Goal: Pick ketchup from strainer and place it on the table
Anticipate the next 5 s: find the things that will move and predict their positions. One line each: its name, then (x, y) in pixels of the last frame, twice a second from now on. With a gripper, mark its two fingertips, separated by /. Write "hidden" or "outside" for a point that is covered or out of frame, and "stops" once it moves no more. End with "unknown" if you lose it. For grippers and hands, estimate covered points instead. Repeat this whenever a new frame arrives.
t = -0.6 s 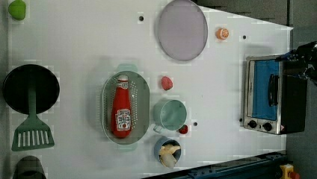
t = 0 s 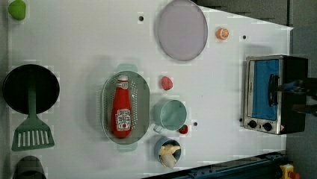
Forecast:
red ketchup bottle: (121, 107) (121, 107) (121, 107) (121, 107) (121, 107) (122, 107) (121, 104) (126, 107) (146, 95) (179, 70) (231, 46)
black robot gripper: (277, 89)/(300, 92) (211, 107)/(233, 109) (149, 123)/(170, 125) (131, 125)/(153, 126) (113, 128)/(136, 128) (111, 119)/(133, 120) (112, 116)/(129, 117) (116, 120)/(135, 121) (134, 107)/(154, 109) (166, 80)/(186, 84) (218, 53)/(238, 61)

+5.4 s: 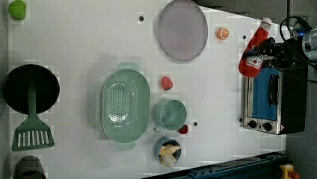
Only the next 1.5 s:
red ketchup bottle: (255, 49) (247, 63) (223, 72) (210, 76)
black robot gripper: (245, 53)/(263, 61) (238, 68)/(254, 74) (215, 78)/(229, 84) (203, 82)/(216, 87)

